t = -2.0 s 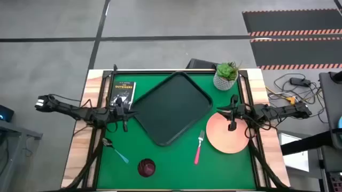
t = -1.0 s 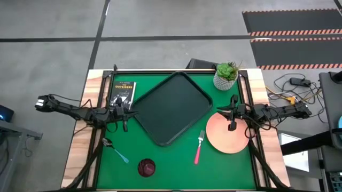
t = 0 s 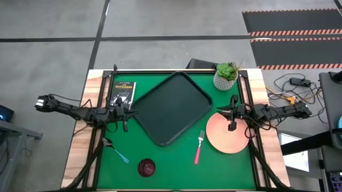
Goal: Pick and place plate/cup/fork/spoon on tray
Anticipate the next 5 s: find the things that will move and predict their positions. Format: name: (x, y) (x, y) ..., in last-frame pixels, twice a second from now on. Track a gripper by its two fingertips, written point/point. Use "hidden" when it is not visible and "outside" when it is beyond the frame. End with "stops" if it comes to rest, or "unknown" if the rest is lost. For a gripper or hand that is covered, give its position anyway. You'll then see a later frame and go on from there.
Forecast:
left gripper: (138, 112)/(138, 113) (138, 112)/(138, 113) (138, 112)/(138, 113) (138, 112)/(138, 113) (138, 112)/(138, 113) (138, 110)/(138, 111) (137, 107)/(137, 109) (144, 110)/(144, 112) (158, 124)/(157, 127) (155, 150)/(150, 155) (152, 158)/(146, 164)
right gripper: (216, 108)/(216, 111) (216, 108)/(216, 111) (216, 108)/(216, 111) (216, 108)/(216, 111) (216, 108)/(216, 111) (217, 107)/(217, 111) (217, 107)/(217, 111) (217, 106)/(217, 110) (219, 105)/(219, 109) (225, 99)/(225, 104) (226, 98)/(226, 102)

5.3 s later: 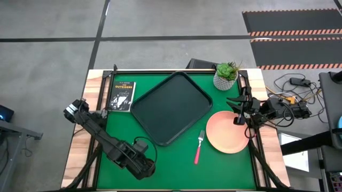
dark red cup: (146, 167) (146, 167) (146, 167) (146, 167) (147, 157) (150, 133) (153, 110) (149, 107) (145, 105) stops
left gripper: (151, 160)/(144, 166) (150, 161)/(143, 167) (150, 161)/(143, 167) (148, 162)/(143, 166) (147, 154)/(146, 156) (150, 131)/(149, 133) (152, 108)/(152, 110) (149, 106)/(149, 109) (146, 105)/(146, 108) (147, 103)/(147, 108) (147, 102)/(147, 108)

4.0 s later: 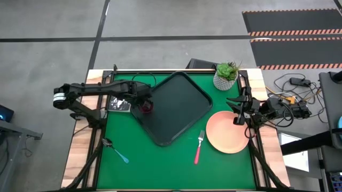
left gripper: (146, 105)/(146, 108) (147, 103)/(147, 108) (147, 102)/(147, 108) (148, 100)/(148, 108) (145, 118)/(142, 126) (134, 143)/(127, 149) (130, 150)/(122, 156) (128, 151)/(120, 157) (126, 151)/(118, 157) stops

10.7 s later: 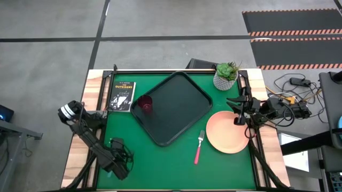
spoon with teal handle: hidden hidden hidden (118, 152) (117, 152) (117, 152) (117, 152) (117, 153) (121, 150) (134, 144) (151, 137)
left gripper: (121, 153)/(114, 156) (122, 155)/(114, 157) (122, 155)/(114, 157) (122, 155)/(114, 157) (120, 155)/(114, 157) (118, 155)/(116, 156) (118, 155)/(116, 155) (117, 156)/(116, 156) (121, 153)/(119, 153) (133, 147)/(132, 146) (150, 140)/(148, 139)

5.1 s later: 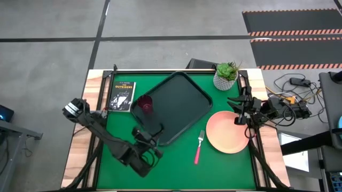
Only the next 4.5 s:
spoon with teal handle: (154, 136) (161, 131) (163, 128) (164, 125) (169, 124) (169, 123) (172, 121) stops
left gripper: (153, 139)/(151, 138) (159, 133)/(158, 132) (161, 130)/(160, 129) (163, 128)/(161, 127) (167, 127)/(166, 126) (168, 126)/(167, 125) (170, 124)/(169, 123) (170, 124)/(169, 123) (173, 126)/(167, 120) (174, 126)/(166, 120)
right gripper: (227, 98)/(227, 101) (227, 98)/(227, 101) (227, 98)/(227, 101) (227, 98)/(227, 101) (227, 98)/(227, 101) (227, 98)/(227, 101) (230, 102)/(229, 106) (221, 104)/(221, 108) (204, 110)/(204, 114) (197, 113)/(198, 117)

